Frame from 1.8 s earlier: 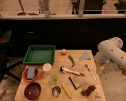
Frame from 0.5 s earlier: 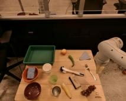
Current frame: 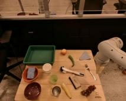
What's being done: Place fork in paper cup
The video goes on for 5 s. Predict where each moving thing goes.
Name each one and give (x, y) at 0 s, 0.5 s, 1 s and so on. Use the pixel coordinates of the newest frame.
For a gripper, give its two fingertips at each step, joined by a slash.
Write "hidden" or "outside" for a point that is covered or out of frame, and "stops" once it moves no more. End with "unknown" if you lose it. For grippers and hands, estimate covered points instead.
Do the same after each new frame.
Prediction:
robot's right gripper: (97, 74)/(93, 61) (95, 72)/(93, 60) (87, 71)/(88, 61) (86, 72)/(87, 61) (85, 73)/(87, 64) (87, 79)/(90, 70) (89, 80)/(93, 72) (88, 79)/(92, 71) (87, 79)/(91, 71) (86, 79)/(90, 71) (87, 78)/(89, 72)

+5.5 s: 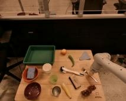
metal fork: (90, 75) (89, 75) (89, 73) (88, 71) (86, 69) (84, 67) (83, 67) (78, 66) (72, 63) (69, 63) (66, 62)
robot's right gripper: (88, 76)/(89, 75) (88, 75)/(89, 75) (88, 74)/(89, 73) (88, 72)/(89, 71) (85, 68)/(85, 68) (83, 67)/(83, 67) (83, 67)/(83, 66) (77, 66)/(77, 65) (71, 64)/(71, 63) (67, 62)/(67, 62) (62, 62)/(62, 61)

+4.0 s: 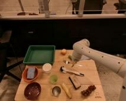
metal fork: (72, 63) (69, 63) (66, 62) (63, 61) (60, 60) (57, 58) (52, 61) (49, 64) (47, 66) stops
robot's right gripper: (71, 64)/(71, 63) (67, 62)/(67, 62) (62, 62)/(62, 61) (63, 62)/(63, 61) (62, 61)/(62, 61) (56, 59)/(56, 59) (51, 61)/(51, 61) (48, 65)/(48, 64) (47, 67)/(46, 67) stops

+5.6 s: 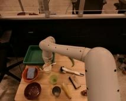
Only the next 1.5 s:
robot's right gripper: (47, 67)/(46, 66) (47, 67)/(46, 66) (48, 69)/(45, 64) (50, 71)/(43, 62)

